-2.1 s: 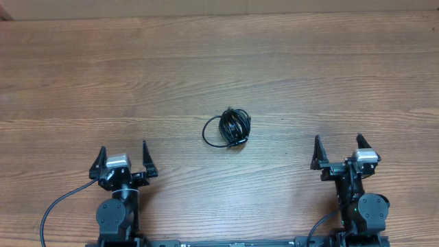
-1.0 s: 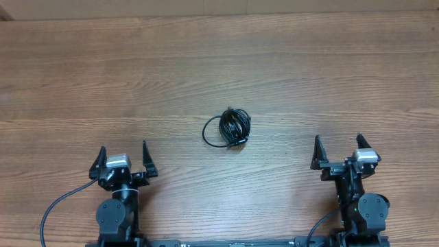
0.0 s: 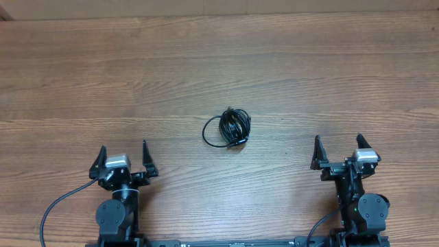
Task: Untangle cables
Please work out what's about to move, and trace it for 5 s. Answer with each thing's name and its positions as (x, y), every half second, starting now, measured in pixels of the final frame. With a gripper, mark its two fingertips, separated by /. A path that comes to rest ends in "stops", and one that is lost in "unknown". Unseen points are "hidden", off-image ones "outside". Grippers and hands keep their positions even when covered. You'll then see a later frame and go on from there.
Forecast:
black cable bundle: (231, 128) (231, 128) (231, 128) (231, 128) (231, 128) (231, 128) (231, 128) (231, 128) (234, 123) (237, 117) (208, 89)
coiled black cable: (235, 126) (235, 126) (235, 126) (235, 126) (235, 126) (235, 126) (235, 126) (235, 126) (238, 123) (241, 120) (208, 89)
robot's left gripper: (107, 147)/(145, 142) (168, 145)/(187, 172) (143, 135)/(178, 169) (150, 142)/(183, 138) (138, 149)/(172, 128) (161, 157)/(191, 135) (191, 154)/(217, 135) (198, 156)/(218, 140) (206, 150)/(210, 147) (211, 108)/(211, 108) (194, 46)/(194, 46)

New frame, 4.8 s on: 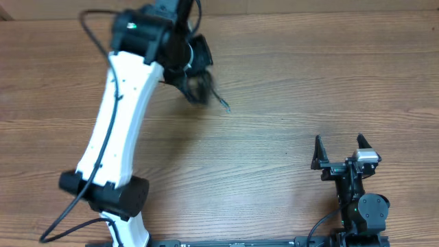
black cable bundle: (199, 88) (218, 91) (207, 73) (219, 128) (204, 49) (222, 81) (235, 106) stops
coiled black cable: (197, 86) (221, 91) (206, 70) (221, 129) (205, 43) (226, 78) (243, 106) stops
robot's left gripper: (203, 68)/(203, 68) (203, 59)/(203, 59) (210, 53)/(210, 53) (216, 95)/(217, 95) (197, 58)/(199, 58) (215, 93)/(217, 93) (197, 92)/(237, 90) (181, 80)/(228, 77) (151, 129)/(198, 131) (148, 140)/(194, 138) (157, 130)/(202, 128)

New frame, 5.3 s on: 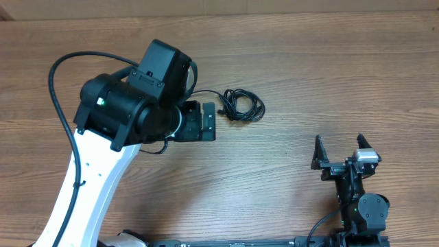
black cable bundle: (235, 106) (235, 106) (235, 106) (235, 106) (235, 106) (235, 106) (235, 106) (235, 106) (235, 106) (235, 106) (238, 90)
coiled black cable: (243, 106) (243, 106) (243, 106) (243, 106) (243, 106) (243, 106) (243, 106) (243, 106) (243, 106) (243, 106) (247, 89)
robot's left gripper: (172, 131)/(215, 128) (178, 136)/(220, 133) (180, 137)/(222, 134) (177, 135)/(219, 134) (176, 135)/(218, 134) (176, 135)/(218, 134) (176, 134)/(219, 133) (176, 132)/(218, 131) stops
robot's right gripper: (319, 138)/(358, 136) (301, 145)/(336, 134) (286, 174)/(308, 142) (328, 150)/(370, 120) (301, 106)/(332, 102) (268, 92)/(294, 103) (263, 94)/(286, 106) (253, 108)/(266, 114) (253, 109)/(263, 113) (254, 113)/(260, 115) (254, 110)/(254, 110)

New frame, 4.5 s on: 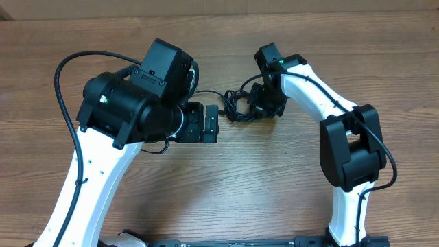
black cable bundle: (235, 106) (238, 90) (242, 74) (242, 90) (238, 93) (235, 95) (239, 99) (261, 115) (262, 116) (263, 117) (252, 110)
coiled black cable: (243, 106) (247, 89) (252, 72) (263, 91) (251, 90) (242, 90) (251, 97) (296, 127) (299, 130) (302, 132) (291, 124)
robot's right gripper: (254, 113)/(260, 115) (254, 110)/(254, 110) (253, 69)/(253, 69) (262, 74)/(262, 74) (258, 79)/(258, 79) (253, 78)/(253, 78) (248, 77)/(248, 77) (233, 79)/(233, 79) (275, 78)/(303, 86) (284, 106)/(300, 111) (280, 109)/(280, 110)

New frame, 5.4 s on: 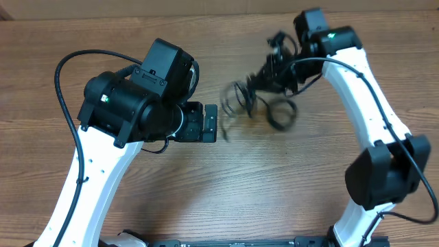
black cable bundle: (239, 101) (225, 80) (229, 85) (228, 101) (211, 148) (212, 158) (214, 169) (214, 173) (214, 172) (214, 172) (216, 164)
coiled black cable: (276, 112) (217, 95) (239, 109) (237, 114) (235, 124) (235, 129) (236, 134) (236, 137) (237, 134) (240, 130) (244, 113)
robot's left gripper: (174, 131)/(216, 130) (174, 130)/(216, 129) (174, 130)/(216, 129) (174, 131)/(216, 130) (174, 131)/(216, 130) (174, 130)/(216, 129) (165, 139)/(206, 132) (165, 140)/(205, 133) (146, 136)/(184, 123) stops
robot's right gripper: (250, 85)/(250, 85) (244, 77)/(244, 77) (233, 83)/(233, 83) (259, 85)/(259, 85) (250, 89)/(252, 89) (248, 88)/(271, 91) (257, 89)/(291, 95) (249, 107)/(272, 110) (248, 124)/(265, 125) (256, 127)/(257, 127) (253, 90)/(253, 90)

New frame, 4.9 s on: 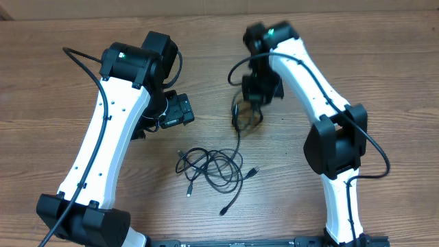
black cable bundle: (214, 171) (222, 137) stops
coiled black cable: (241, 126) (252, 58) (240, 40) (248, 48) (252, 55) (255, 64) (260, 67) (269, 67) (270, 64) (268, 66) (266, 67)
robot's left gripper: (147, 136)/(185, 124) (147, 136)/(185, 124) (147, 136)/(185, 124) (162, 129)/(199, 121) (208, 110)/(237, 120) (219, 96)/(245, 111) (231, 101)/(249, 115) (239, 108)/(248, 115) (244, 111)/(248, 114) (245, 112)/(245, 112) (230, 108)/(230, 108)
robot's right gripper: (255, 105)/(255, 105) (269, 40)/(269, 40) (259, 13)/(259, 13) (266, 26)/(266, 26) (256, 32)/(256, 32) (247, 35)/(247, 35) (249, 24)/(249, 24) (262, 17)/(262, 17) (262, 18)/(262, 18) (267, 19)/(267, 19) (306, 33)/(306, 33)

